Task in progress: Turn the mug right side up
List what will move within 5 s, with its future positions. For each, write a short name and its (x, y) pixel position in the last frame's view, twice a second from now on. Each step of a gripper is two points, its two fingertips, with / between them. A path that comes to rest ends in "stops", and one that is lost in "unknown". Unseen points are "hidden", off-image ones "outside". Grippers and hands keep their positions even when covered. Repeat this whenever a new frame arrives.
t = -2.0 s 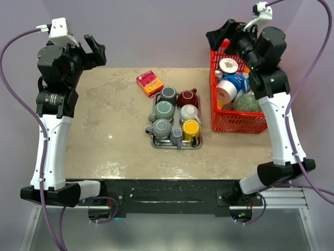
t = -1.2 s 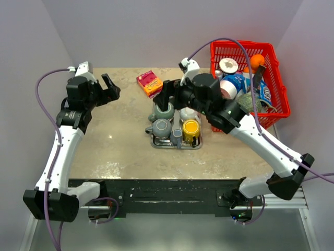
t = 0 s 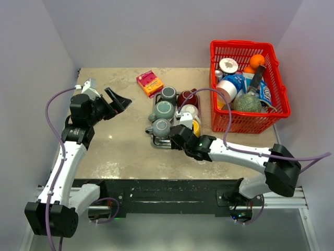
small blue-gray patterned mug: hidden hidden hidden hidden hidden (174, 120) (160, 115) (145, 110) (136, 109) (133, 107) (130, 106)
robot's left gripper: (118, 107)/(130, 100) (118, 108)/(131, 101) (119, 109)/(132, 102) (119, 112)/(132, 105) (117, 115)/(131, 110) (121, 125)/(133, 124) (127, 124)/(136, 128) (133, 119)/(135, 122) (133, 121)/(132, 126) (133, 120)/(132, 123) (131, 117)/(131, 118)
robot's right gripper: (173, 140)/(183, 139) (172, 142)/(179, 140) (175, 141)/(183, 140) (175, 142)/(181, 140) (179, 142)/(181, 142) (178, 130)/(180, 130) (167, 125)/(169, 125) (145, 118)/(146, 118) (137, 118)/(139, 117) (135, 117)/(136, 117) (132, 117)/(133, 116)

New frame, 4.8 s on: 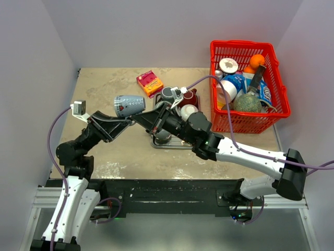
small blue-gray patterned mug: (129, 107) (132, 104) (130, 91) hidden hidden hidden hidden hidden hidden (89, 108) (89, 108)
robot's left gripper: (131, 118)/(131, 119) (132, 116)/(132, 116) (130, 102)/(131, 102) (109, 96)/(111, 95) (100, 106)/(102, 106) (90, 114)/(92, 113) (84, 116)/(100, 112) (82, 105)/(101, 99) (102, 121)/(118, 118) (110, 126)/(124, 124) (111, 126)/(125, 124)
robot's right gripper: (132, 117)/(133, 116) (133, 115)/(134, 115) (138, 119)/(150, 121) (164, 120)/(178, 124) (176, 128)/(190, 131) (173, 133)/(188, 135) (173, 134)/(188, 136) (180, 136)/(198, 139) (187, 139)/(203, 138) (187, 138)/(199, 137) (190, 139)/(196, 138)

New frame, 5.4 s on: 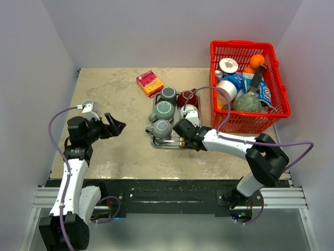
yellow mug: hidden (187, 122) (168, 112) (149, 110) (140, 109) (139, 107) (140, 107) (140, 107) (138, 103) (127, 103) (116, 103)
robot's left gripper: (111, 126)/(125, 124) (121, 127)/(131, 126) (143, 128)/(145, 135) (145, 124)/(147, 128) (144, 122)/(145, 125) (144, 123)/(144, 124) (144, 122)/(143, 123) (143, 122)/(143, 122) (139, 116)/(140, 116) (125, 112)/(128, 111) (113, 110)/(116, 109)
robot's right gripper: (192, 139)/(194, 138) (191, 132)/(193, 132) (172, 123)/(174, 123) (146, 127)/(147, 127) (143, 123)/(144, 123) (143, 122)/(143, 121) (142, 122)/(142, 122) (141, 121)/(143, 121) (146, 126)/(156, 127) (170, 130)/(182, 134) (179, 133)/(192, 138)

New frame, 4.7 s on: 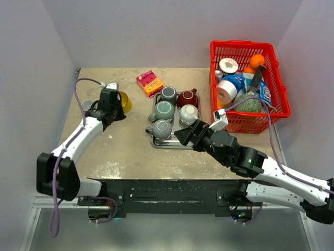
yellow mug: (122, 103) (110, 103) stops
robot's left gripper: (120, 114)/(123, 114) (109, 112)/(111, 112) (109, 110)/(112, 110) (106, 108)/(115, 106) (104, 93)/(119, 89) (121, 120)/(134, 122) (125, 125)/(137, 128) stops
robot's right gripper: (175, 132)/(188, 137) (183, 133)/(195, 138) (182, 134)/(195, 140) (181, 134)/(194, 140) (174, 137)/(192, 140) (184, 121)/(202, 114) (189, 125)/(202, 115) (186, 128)/(198, 117) (186, 129)/(196, 120) (189, 126)/(196, 122) (191, 122)/(194, 121)

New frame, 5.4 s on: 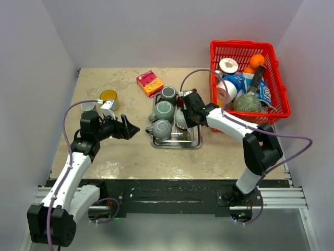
white speckled mug: (184, 120) (177, 118) (171, 127) (167, 130) (166, 126) (165, 119) (164, 111) stops
robot's left gripper: (127, 126)/(139, 129) (136, 129)/(145, 134) (138, 131)/(145, 133) (149, 140)/(154, 138) (171, 146)/(177, 140) (176, 138)/(180, 129) (177, 133)/(178, 124) (177, 127)/(177, 118) (175, 124)/(175, 117) (176, 122)/(176, 116) (176, 119)/(176, 117)
robot's right gripper: (189, 124)/(191, 123) (184, 113)/(187, 114) (179, 123)/(181, 124) (177, 125)/(178, 127) (177, 124)/(178, 126) (177, 119)/(178, 120) (178, 110)/(178, 112) stops

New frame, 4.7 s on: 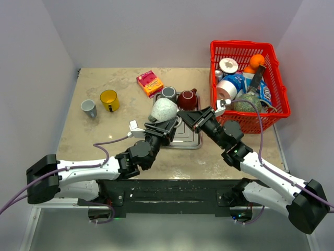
white speckled mug: (165, 110) (165, 110) (155, 105) (138, 96) (132, 95) (130, 96) (131, 98) stops
robot's left gripper: (177, 121)/(176, 117) (176, 120)/(176, 118) (166, 119)/(167, 118) (140, 115)/(143, 114) (131, 105)/(135, 105) (125, 104)/(129, 104) (126, 104)/(129, 105) (127, 107)/(130, 107) (124, 103)/(135, 104) (118, 93)/(135, 95) (109, 108)/(128, 111)
robot's right gripper: (178, 113)/(178, 114) (178, 113)/(178, 114) (175, 114)/(180, 123) (180, 119)/(194, 125) (185, 122)/(199, 127) (185, 122)/(200, 127) (185, 126)/(200, 130) (184, 130)/(199, 134) (183, 131)/(198, 135) (169, 133)/(186, 136) (144, 126)/(159, 136)

